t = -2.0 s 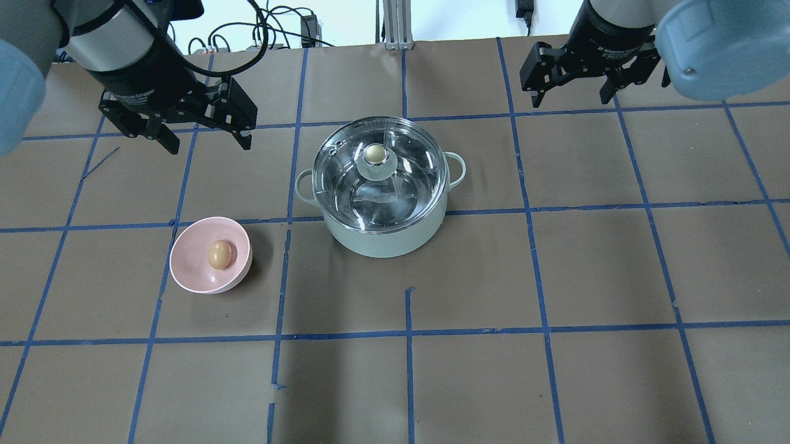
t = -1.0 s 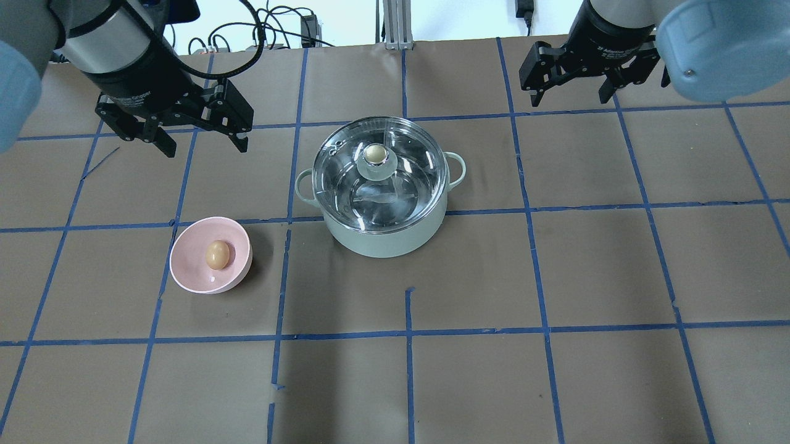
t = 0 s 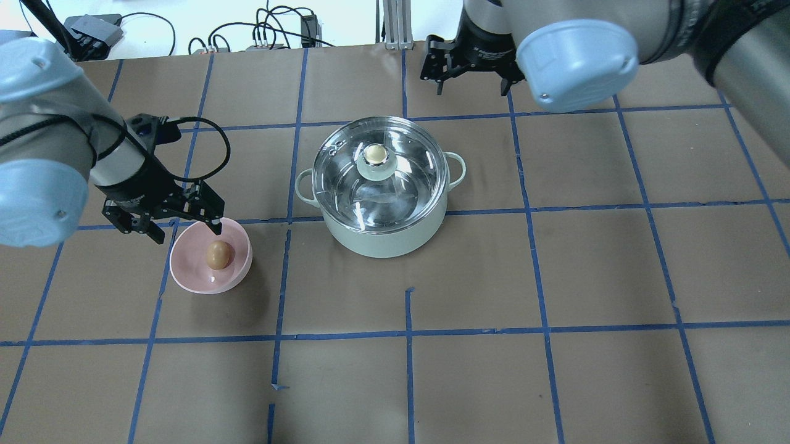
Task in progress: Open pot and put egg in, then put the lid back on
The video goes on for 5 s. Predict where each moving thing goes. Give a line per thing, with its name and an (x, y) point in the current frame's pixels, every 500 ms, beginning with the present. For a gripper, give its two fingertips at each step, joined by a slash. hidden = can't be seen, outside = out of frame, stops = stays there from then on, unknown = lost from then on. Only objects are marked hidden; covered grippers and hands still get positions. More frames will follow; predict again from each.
glass pot lid: (379, 174) (379, 174) (379, 174) (379, 174) (379, 174) (378, 175) (377, 175) (380, 165) (429, 134) (486, 121) (544, 110)
robot's left gripper: (164, 233)/(216, 226) (189, 247)/(235, 244) (187, 254)/(233, 253) (189, 257)/(234, 256) (189, 253)/(232, 252) (189, 252)/(232, 251) (189, 253)/(232, 252) (192, 263)/(234, 262) stops
robot's right gripper: (443, 89)/(502, 92) (395, 105)/(450, 111) (371, 121)/(424, 127) (361, 135)/(412, 140) (352, 147)/(400, 152) (353, 155)/(395, 158) (362, 159)/(389, 161) (367, 147)/(394, 149) (411, 112)/(441, 115) (490, 85)/(523, 88) (550, 78)/(585, 80)

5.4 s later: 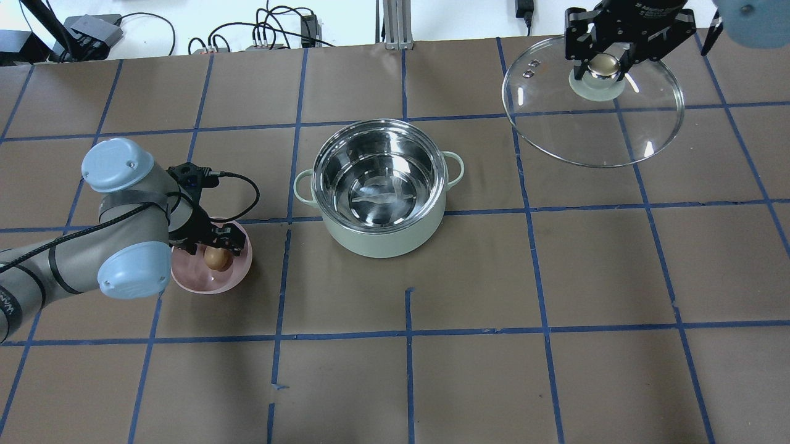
glass pot lid: (594, 101) (605, 102) (615, 103) (613, 105) (609, 110) (607, 113) (605, 115) stops
brown egg: (217, 257) (217, 257) (217, 257) (221, 256) (226, 255) (221, 253) (215, 247) (209, 241) (197, 225) (242, 184) (329, 149)
robot's left gripper: (197, 249)/(236, 251) (202, 244)/(240, 247) (204, 247)/(242, 250) (206, 250)/(243, 253) (213, 251)/(238, 253) (216, 252)/(236, 253) (215, 251)/(236, 253) (208, 240)/(229, 242) (188, 220)/(212, 221) (230, 176)/(255, 176) (330, 148)/(354, 147)
robot's right gripper: (581, 75)/(617, 77) (601, 73)/(638, 74) (602, 78)/(639, 79) (601, 81)/(637, 82) (597, 85)/(634, 87) (595, 89)/(631, 91) (594, 93)/(630, 95) stops

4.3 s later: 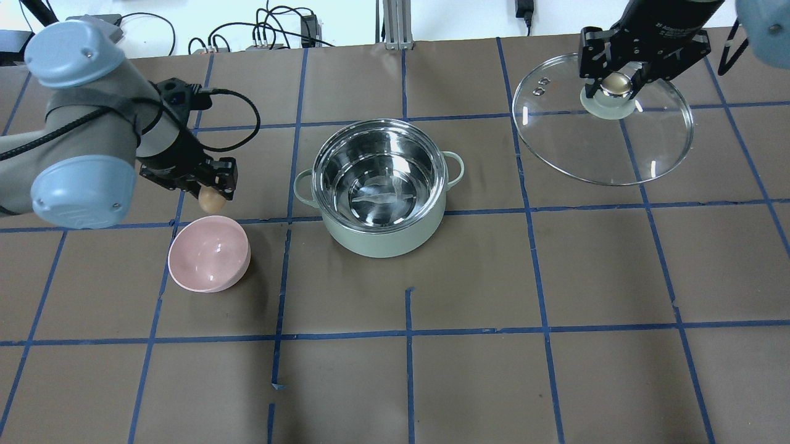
glass pot lid: (602, 118) (602, 118) (601, 122) (601, 122) (601, 122) (595, 122) (586, 124) (555, 128) (484, 140) (419, 150) (386, 160)
brown egg: (211, 199) (311, 151) (359, 157) (374, 170) (377, 177) (363, 172) (359, 165) stops
robot's left gripper: (206, 192)/(231, 192) (303, 146)/(328, 145) (353, 158)/(377, 158) (364, 172)/(387, 172) (362, 175)/(387, 175) (351, 168)/(397, 169) (328, 150)/(380, 152) (249, 150)/(310, 151) (198, 158)/(259, 160) (176, 155)/(239, 157) (169, 156)/(233, 157)
robot's right gripper: (591, 94)/(627, 96) (591, 94)/(627, 97) (590, 98)/(626, 100) (590, 98)/(626, 100) (590, 98)/(626, 100) (587, 98)/(623, 100) (573, 99)/(609, 101) (541, 104)/(576, 106) (474, 115)/(507, 117) (405, 127)/(434, 131) (366, 140)/(392, 148)

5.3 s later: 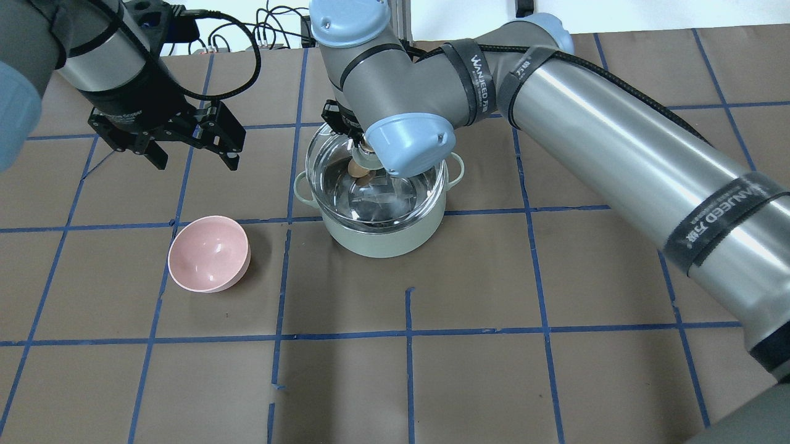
robot's right gripper: (363, 143)/(389, 151) (364, 147)/(390, 154) (366, 151)/(392, 157) (365, 150)/(391, 157) (365, 152)/(393, 159) (372, 134)/(408, 142) (430, 85)/(483, 93) (516, 63)/(578, 69) (531, 67)/(594, 72) stops

